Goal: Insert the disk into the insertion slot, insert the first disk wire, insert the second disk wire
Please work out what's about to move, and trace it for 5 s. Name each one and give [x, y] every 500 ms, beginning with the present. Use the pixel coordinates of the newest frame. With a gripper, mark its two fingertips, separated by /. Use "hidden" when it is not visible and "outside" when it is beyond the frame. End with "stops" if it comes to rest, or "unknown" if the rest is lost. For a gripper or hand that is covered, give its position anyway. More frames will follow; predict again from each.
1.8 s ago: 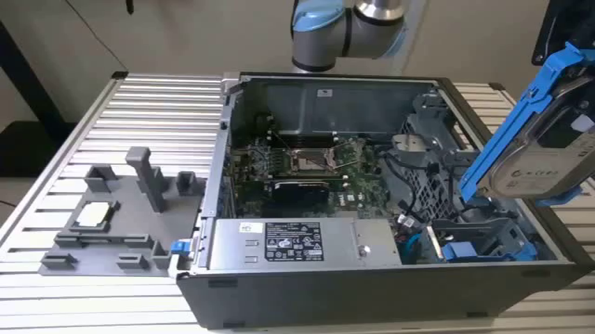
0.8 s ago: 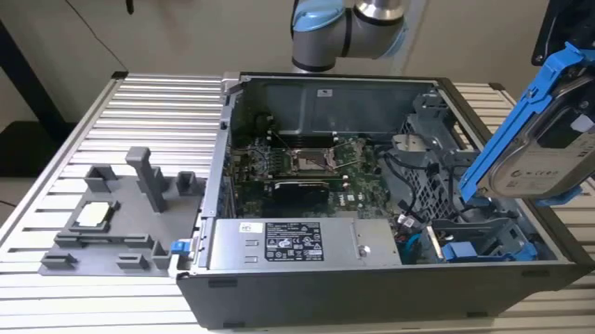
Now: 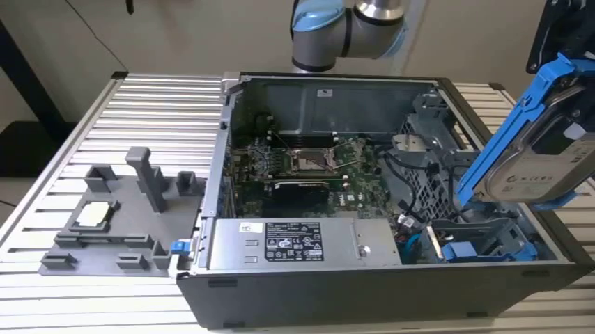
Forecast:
hard disk in blue caddy: [543, 142] [537, 149] [530, 155] [524, 162] [517, 168] [513, 173] [509, 177] [505, 182] [502, 186] [498, 191] [495, 196]
gripper: [527, 133]/[543, 150] [521, 140]/[537, 158] [515, 147]/[530, 165] [509, 154]/[523, 172] [505, 160]/[518, 178] [501, 164]/[514, 182] [497, 168]/[510, 186] [494, 171]/[506, 189] [491, 175]/[502, 193] [489, 181]/[500, 198] [490, 184]/[501, 202]

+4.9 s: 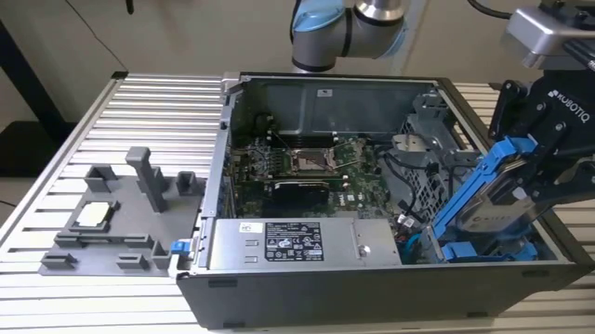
hard disk in blue caddy: [496, 195] [492, 199] [489, 203] [487, 206] [486, 209] [484, 212] [480, 221] [476, 232] [472, 241] stops
gripper: [490, 183]/[501, 201] [488, 188]/[499, 205] [487, 193]/[497, 211] [483, 198]/[494, 215] [480, 203]/[490, 220] [480, 203]/[490, 220] [478, 200]/[492, 222] [479, 195]/[496, 223] [488, 184]/[506, 211] [490, 175]/[508, 203] [491, 166]/[507, 194]

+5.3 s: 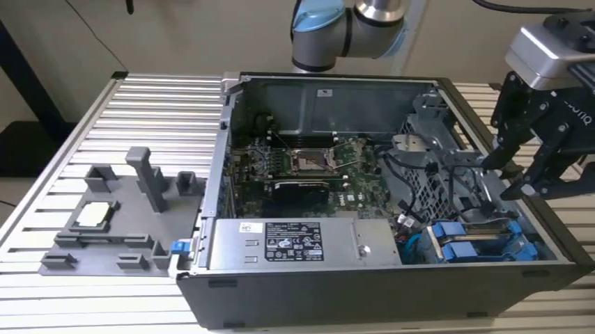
gripper: [492, 167]/[510, 195] [499, 166]/[519, 193] [503, 164]/[524, 191] [506, 160]/[526, 187] [504, 156]/[523, 182] stops

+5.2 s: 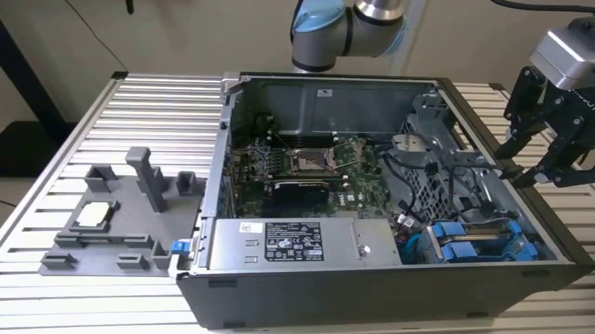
black disk wire with connector: [476, 178] [476, 178] [476, 178] [476, 179] [475, 181] [475, 183] [474, 185] [474, 186] [474, 188] [473, 189] [472, 192]
gripper: [504, 156]/[522, 182] [505, 161]/[518, 179] [509, 166]/[514, 173] [509, 168]/[514, 175] [508, 174]/[512, 181] [504, 180]/[508, 186] [501, 185]/[505, 191] [502, 188]/[506, 195] [503, 193]/[507, 199] [501, 197]/[505, 203] [497, 201]/[501, 208]

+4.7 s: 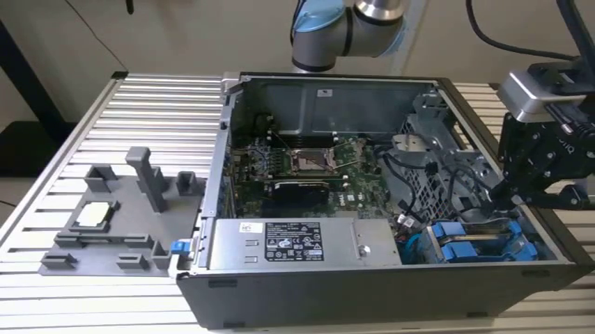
gripper: [499, 198]/[503, 205] [496, 203]/[500, 209] [493, 208]/[497, 214] [494, 210]/[498, 217] [495, 212]/[499, 219] [494, 214]/[498, 220] [494, 215]/[497, 221] [494, 215]/[498, 221] [494, 216]/[498, 222] stops

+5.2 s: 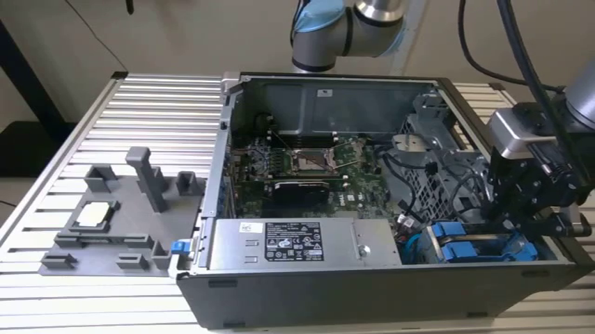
gripper: [491, 216]/[498, 227] [499, 206]/[507, 218] [509, 195]/[517, 207] [517, 186]/[525, 198] [515, 184]/[524, 196] [505, 171]/[513, 182] [495, 159]/[502, 169] [488, 151]/[495, 160] [477, 151]/[483, 161] [460, 152]/[466, 162] [443, 153]/[449, 163]

